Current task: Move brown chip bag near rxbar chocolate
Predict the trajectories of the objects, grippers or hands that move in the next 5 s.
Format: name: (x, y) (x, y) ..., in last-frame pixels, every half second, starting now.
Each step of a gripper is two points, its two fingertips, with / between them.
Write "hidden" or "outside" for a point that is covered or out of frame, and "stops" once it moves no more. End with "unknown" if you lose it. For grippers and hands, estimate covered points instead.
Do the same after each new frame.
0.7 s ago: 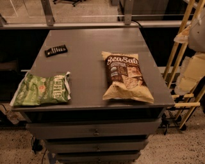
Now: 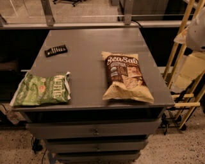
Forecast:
brown chip bag: (126, 78) (126, 78) (126, 78) (126, 78) (126, 78) (126, 77) (126, 77) (127, 74) (133, 66) (137, 56) (138, 49)
robot gripper with yellow fingers: (175, 91)/(175, 40) (158, 80)/(170, 41) (142, 70)/(166, 41) (133, 70)/(158, 42) (120, 75)/(144, 48) (113, 78)/(133, 55) (114, 77)/(128, 61) (118, 74)/(127, 63) (126, 64)/(133, 57) (133, 54)/(138, 49) (135, 48)/(140, 43)

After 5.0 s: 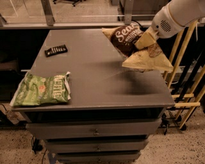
brown chip bag: (138, 49) (127, 44) (110, 37) (90, 30) (77, 28) (74, 29) (71, 32) (71, 33) (70, 35) (73, 44) (73, 44)
robot gripper with yellow fingers: (135, 48)/(140, 43) (125, 42)/(130, 38) (108, 36)/(113, 32) (88, 29)/(92, 26) (75, 28)/(79, 24) (71, 29)/(76, 26) (69, 31)/(73, 28) (69, 32)/(73, 29) (68, 33)/(73, 29) (65, 39)/(78, 23) (68, 41)/(84, 18)

